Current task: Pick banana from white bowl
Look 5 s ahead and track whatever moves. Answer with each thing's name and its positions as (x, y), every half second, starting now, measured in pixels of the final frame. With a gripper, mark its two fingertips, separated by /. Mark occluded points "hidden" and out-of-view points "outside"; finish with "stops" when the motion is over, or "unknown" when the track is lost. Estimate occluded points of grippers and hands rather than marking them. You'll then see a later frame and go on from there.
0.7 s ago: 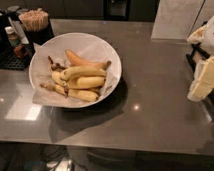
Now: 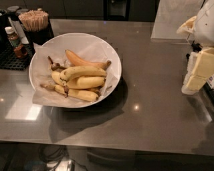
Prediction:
robot gripper: (188, 92)/(178, 32) (171, 83)/(152, 25) (157, 77)/(133, 23) (157, 77)/(133, 21) (136, 78)/(105, 19) (106, 79)/(64, 17) (76, 80)/(24, 14) (69, 85)/(26, 30) (63, 91)/(29, 46) (72, 97)/(45, 56) (74, 98)/(48, 60)

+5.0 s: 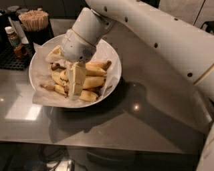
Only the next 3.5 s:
spotted yellow banana: (81, 73) (81, 73) (81, 73) (81, 73) (82, 76) (83, 79) (83, 77) (86, 67)
white bowl of bananas: (75, 70) (75, 70) (75, 70) (75, 70) (76, 73) (76, 77) stops
robot gripper: (74, 98)/(48, 60) (81, 104)/(59, 64) (82, 105)/(62, 67) (78, 101)/(62, 69) (72, 94)/(62, 75) (70, 92)/(63, 77) (69, 84)/(65, 69) (73, 74)/(66, 50)

